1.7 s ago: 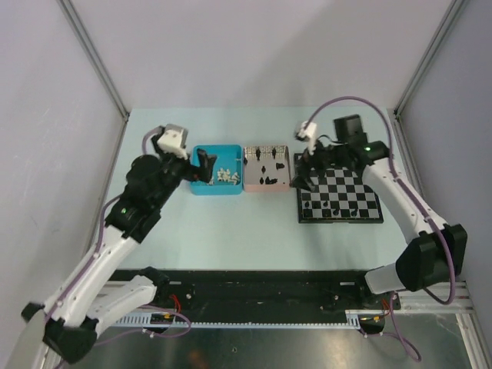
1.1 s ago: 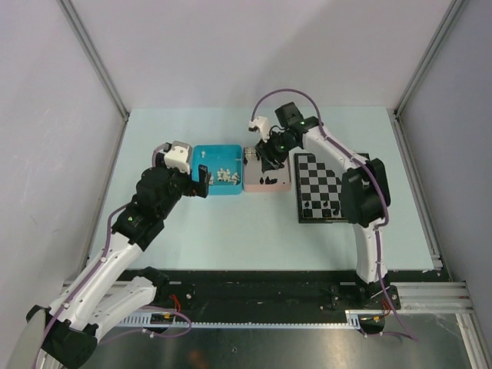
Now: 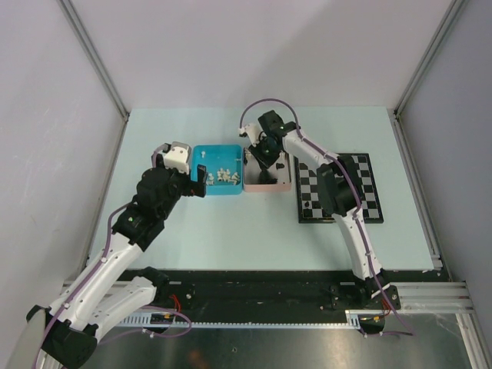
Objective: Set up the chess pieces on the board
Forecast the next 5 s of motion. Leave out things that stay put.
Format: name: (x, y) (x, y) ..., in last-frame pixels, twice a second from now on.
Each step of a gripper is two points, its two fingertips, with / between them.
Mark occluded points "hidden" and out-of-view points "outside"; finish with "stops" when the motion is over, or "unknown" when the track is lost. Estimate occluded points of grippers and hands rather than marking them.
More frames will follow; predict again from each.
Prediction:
black pawn: (263, 169) hidden hidden hidden hidden hidden hidden (336, 194) (336, 200) stops
robot's right gripper: (262, 169)/(264, 166) (262, 167)/(262, 167) (293, 151)/(293, 151) (328, 169)/(328, 169) (335, 176)/(335, 176) (336, 181)/(336, 181) (336, 183)/(336, 183) (332, 191)/(332, 191) (334, 198)/(334, 198) stops

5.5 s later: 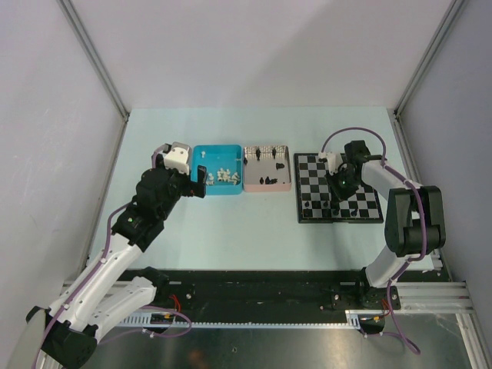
black knight: (280, 166) (280, 166) (280, 166) (280, 166) (280, 166) (280, 166) (280, 166) (280, 166) (275, 166) (265, 164) (265, 163)
robot's left gripper: (178, 165)/(206, 173) (178, 165)/(206, 173) (178, 165)/(206, 173) (178, 165)/(206, 173) (177, 165)/(206, 173) (177, 165)/(205, 172) (176, 165)/(204, 172) (176, 165)/(204, 172) (176, 164)/(204, 172) (185, 167)/(213, 175) (213, 176)/(234, 178)
robot's right gripper: (333, 202)/(334, 201) (332, 202)/(336, 199) (331, 192)/(340, 186) (315, 172)/(329, 157) (279, 168)/(289, 148) (260, 158)/(271, 142) (272, 163)/(277, 155) (279, 169)/(282, 162) (276, 168)/(277, 166) (264, 162)/(264, 161) (264, 163)/(265, 163)

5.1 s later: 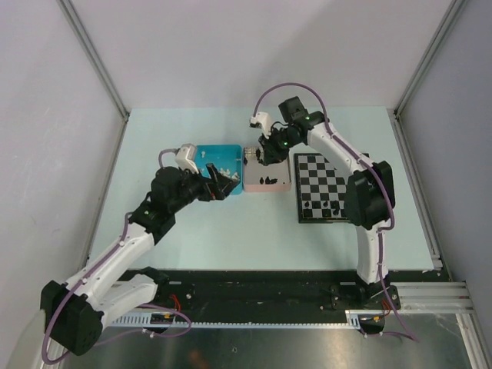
black knight: (265, 163) (268, 162) hidden hidden hidden hidden (366, 187) (365, 190) (365, 190) (366, 189) (366, 197)
robot's left gripper: (217, 181)/(236, 181) (216, 185)/(234, 185) (200, 181)/(223, 187) (190, 185)/(214, 192) stops
robot's right gripper: (264, 164)/(264, 163) (269, 163)/(270, 162) (335, 169)/(335, 168) (377, 185)/(377, 184) (368, 186)/(369, 184) (354, 177)/(357, 172) (362, 184)/(368, 181) (361, 184)/(367, 181) (363, 187)/(366, 186) (364, 188)/(365, 188) (365, 191)/(365, 190)

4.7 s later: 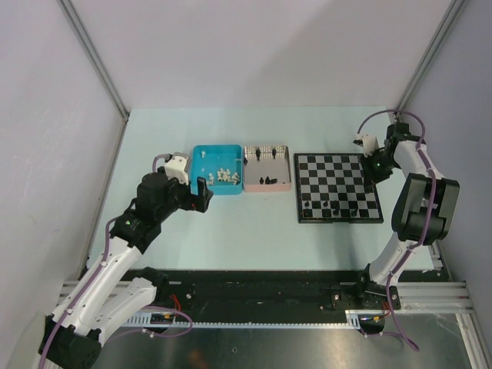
black knight: (367, 188) (366, 204) (365, 208) (364, 210) stops
robot's right gripper: (366, 186)/(366, 185) (364, 200)/(364, 200) (363, 206)/(363, 206) (364, 203)/(364, 203) (364, 204)/(364, 204) (363, 205)/(364, 205) (363, 206)/(364, 206) (363, 206)/(363, 206) (362, 206)/(363, 206) (360, 207)/(364, 205) (340, 183)/(358, 171)

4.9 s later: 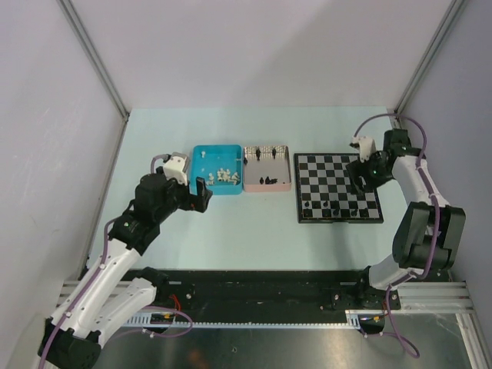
black pawn: (268, 181) (268, 181) (268, 181) (268, 181) (265, 179) hidden hidden hidden (347, 192) (346, 199) (345, 203)
black rook: (273, 181) (273, 181) (273, 181) (273, 181) (275, 181) (275, 181) (273, 179) (269, 173) (266, 164) stops
robot's left gripper: (185, 184)/(211, 191) (187, 186)/(212, 192) (193, 192)/(217, 196) (193, 194)/(218, 198) (195, 195)/(219, 199) (197, 195)/(221, 198) (199, 194)/(222, 197) (196, 191)/(220, 196) (191, 188)/(215, 194) stops
robot's right gripper: (351, 192)/(368, 183) (282, 157)/(292, 146) (259, 172)/(266, 168) (264, 178)/(271, 173) (266, 177)/(266, 177) (263, 159)/(263, 159) (269, 161)/(270, 160) (326, 172)/(326, 171) (345, 191)/(346, 191) (344, 199)/(345, 198) (344, 201)/(345, 201)

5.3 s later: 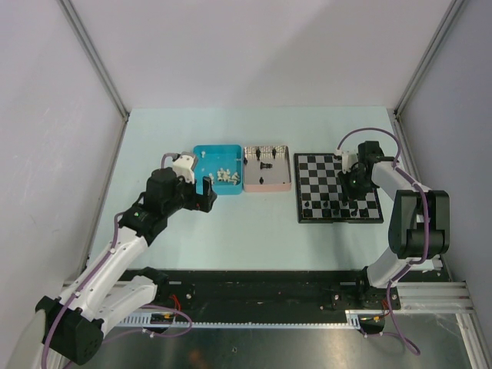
robot's left gripper: (191, 188)/(215, 195) (191, 188)/(215, 195) (191, 188)/(215, 195) (190, 187)/(215, 194) (183, 183)/(209, 189) (179, 180)/(205, 186) (175, 178)/(203, 185) (176, 179)/(202, 186) (169, 178)/(197, 184) stops
robot's right gripper: (344, 201)/(345, 201) (343, 202)/(346, 201) (343, 201)/(348, 199) (350, 188)/(359, 183) (341, 186)/(349, 180) (340, 183)/(349, 177) (334, 180)/(343, 173) (287, 186)/(292, 172) (269, 174)/(276, 157) (260, 173)/(270, 156) (256, 173)/(266, 156)

